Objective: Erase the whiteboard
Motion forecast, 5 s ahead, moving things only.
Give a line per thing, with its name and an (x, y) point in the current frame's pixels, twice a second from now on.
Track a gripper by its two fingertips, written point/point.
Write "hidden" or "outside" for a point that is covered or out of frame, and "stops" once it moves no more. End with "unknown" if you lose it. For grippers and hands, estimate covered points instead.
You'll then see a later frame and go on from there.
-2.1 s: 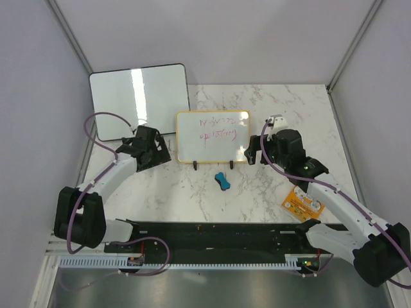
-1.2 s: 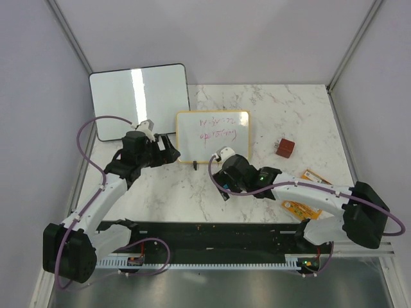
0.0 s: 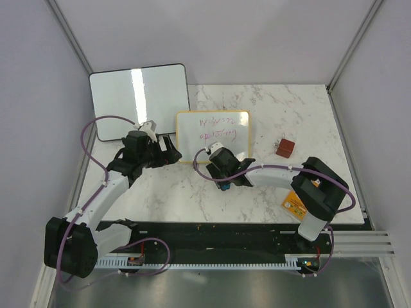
yellow-framed whiteboard: (213, 137) (213, 137) (213, 137) (213, 137) (214, 137) (214, 138) (215, 136) (216, 133) (219, 126) stops
blue bone-shaped eraser: (222, 181) (222, 181) (224, 171) (226, 150) (227, 137) (226, 133) (201, 144) (204, 145) hidden hidden hidden
robot's left gripper: (162, 158)/(180, 154) (162, 158)/(179, 154) (165, 145)/(179, 142) (176, 125)/(187, 124) (187, 123)/(190, 123) (186, 127)/(189, 127) (186, 128)/(188, 128) (186, 128)/(188, 128) (189, 130)/(189, 130) (194, 132)/(196, 133) (200, 131)/(200, 131)
robot's right gripper: (217, 181)/(228, 174) (219, 179)/(220, 178) (222, 167)/(222, 167) (224, 146)/(224, 146) (228, 132)/(228, 132) (229, 127)/(229, 127) (201, 141)/(201, 141) (213, 133)/(213, 133) (251, 128)/(251, 128) (244, 131)/(244, 131) (244, 131)/(244, 131)

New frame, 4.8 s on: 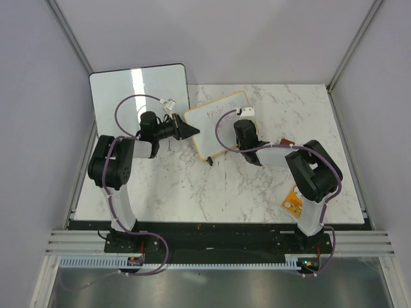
yellow-framed whiteboard: (221, 126) (222, 126) (217, 129) (215, 131) (215, 131) stops
blue bone-shaped eraser: hidden hidden (234, 130) (221, 135) (207, 140) (215, 133) (218, 137) (217, 139) (211, 141) (211, 141) (215, 145)
robot's left gripper: (198, 130)/(199, 131) (199, 133)/(199, 133) (194, 137)/(194, 137) (192, 143)/(192, 143) stops
robot's right gripper: (244, 131)/(244, 131) (241, 131)/(241, 131) (237, 127)/(237, 127) (229, 122)/(229, 122) (207, 133)/(207, 133) (217, 127)/(217, 127) (219, 132)/(219, 132) (217, 135)/(217, 135) (210, 137)/(210, 137) (212, 136)/(212, 136) (217, 141)/(217, 141)

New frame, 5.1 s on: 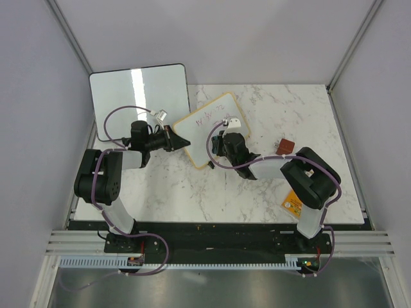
blue bone-shaped eraser: (216, 146) hidden hidden (191, 123) (197, 112) (204, 112) (202, 117) (199, 120) (211, 113) (205, 119) (196, 126)
robot's right gripper: (218, 142)/(218, 142) (216, 139)/(216, 139) (213, 136)/(213, 136) (195, 124)/(195, 124) (195, 109)/(195, 109) (208, 105)/(208, 105) (200, 116)/(200, 116) (199, 117)/(199, 117) (214, 108)/(214, 108) (208, 115)/(208, 115) (195, 127)/(195, 127)

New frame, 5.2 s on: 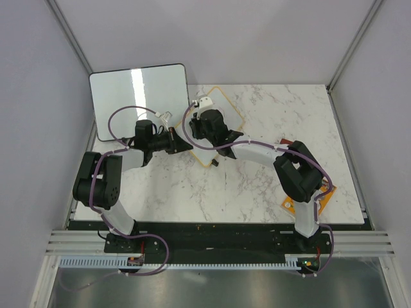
blue bone-shaped eraser: (195, 127) (207, 119) (221, 111) (235, 119) (238, 130) (233, 133) (222, 131) (218, 125) (228, 118) (224, 120) (218, 121)
robot's right gripper: (196, 126)/(196, 126) (209, 116)/(209, 116) (223, 108)/(223, 108) (238, 120)/(238, 120) (239, 126)/(239, 126) (231, 130)/(231, 130) (223, 127)/(223, 127) (218, 121)/(218, 121) (230, 115)/(230, 115) (222, 118)/(222, 118) (218, 119)/(218, 119)

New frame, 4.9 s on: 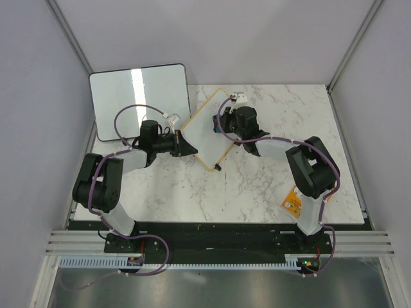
blue bone-shaped eraser: (217, 124) (223, 114) (228, 117) (232, 121) (235, 126) (234, 126) (226, 117) (216, 105) (218, 99) (217, 103) (211, 110)
robot's right gripper: (217, 121)/(217, 121) (223, 110)/(223, 110) (229, 117)/(229, 117) (232, 121)/(232, 121) (237, 126)/(237, 126) (235, 124)/(235, 124) (221, 113)/(221, 113) (215, 101)/(215, 101) (219, 97)/(219, 97) (218, 100)/(218, 100) (209, 108)/(209, 108)

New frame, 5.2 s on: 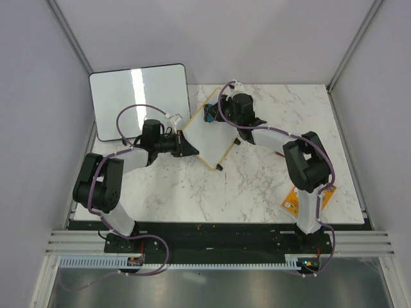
yellow-framed whiteboard: (213, 128) (214, 128) (214, 128) (214, 128) (214, 128) (215, 131) (217, 135) (219, 138) stops
blue bone-shaped eraser: (209, 113) (214, 106) (219, 103) (223, 112) (223, 127) (229, 143) (240, 159) (248, 173) (247, 177) stops
robot's left gripper: (199, 153)/(199, 153) (199, 152)/(199, 152) (199, 152)/(199, 152) (199, 152)/(199, 152) (199, 153)/(199, 153) (200, 153)/(200, 153) (201, 159)/(201, 159) (199, 162)/(199, 162) (197, 162)/(201, 163) (188, 158)/(198, 160) (172, 154)/(189, 156)
robot's right gripper: (208, 111)/(208, 111) (215, 100)/(215, 100) (220, 101)/(220, 101) (224, 108)/(224, 108) (224, 125)/(224, 125) (221, 147)/(221, 147) (235, 150)/(235, 150) (248, 170)/(248, 170) (242, 174)/(254, 173) (243, 170)/(253, 169) (243, 177)/(243, 177)

